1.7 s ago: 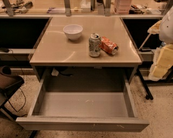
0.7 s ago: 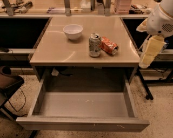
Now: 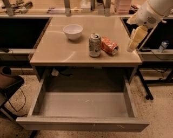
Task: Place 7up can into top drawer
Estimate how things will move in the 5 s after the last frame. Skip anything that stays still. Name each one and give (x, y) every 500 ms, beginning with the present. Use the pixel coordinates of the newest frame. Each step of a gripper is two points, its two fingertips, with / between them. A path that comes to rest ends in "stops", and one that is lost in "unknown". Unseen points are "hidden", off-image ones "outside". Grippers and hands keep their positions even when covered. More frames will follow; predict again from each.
silver and green 7up can: (95, 45) (95, 45) (95, 45) (95, 45) (95, 45) (95, 45) (95, 45) (95, 45) (94, 46) (93, 48) (94, 49)
robot gripper: (130, 50)/(127, 22) (128, 50)/(124, 21) (124, 50)/(119, 19) (119, 49)/(112, 15) (115, 49)/(105, 11) (107, 52)/(98, 18) (99, 55)/(92, 25) (97, 57)/(89, 29) (93, 54)/(88, 32) (89, 50)/(87, 37) (90, 50)/(87, 39)

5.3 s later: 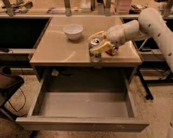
silver and green 7up can: (95, 50) (96, 49) (96, 52) (97, 59) (96, 70) (96, 81) (98, 88) (98, 92) (98, 92) (98, 92) (99, 95)
robot gripper: (91, 51)/(88, 40) (90, 50)/(89, 34) (90, 54)/(89, 36) (91, 60)/(90, 44) (90, 72)/(90, 58) (90, 82)/(92, 71) (92, 89)/(94, 78) (91, 93)/(93, 82) (91, 93)/(93, 82) (91, 93)/(93, 82) (92, 99)/(97, 78)

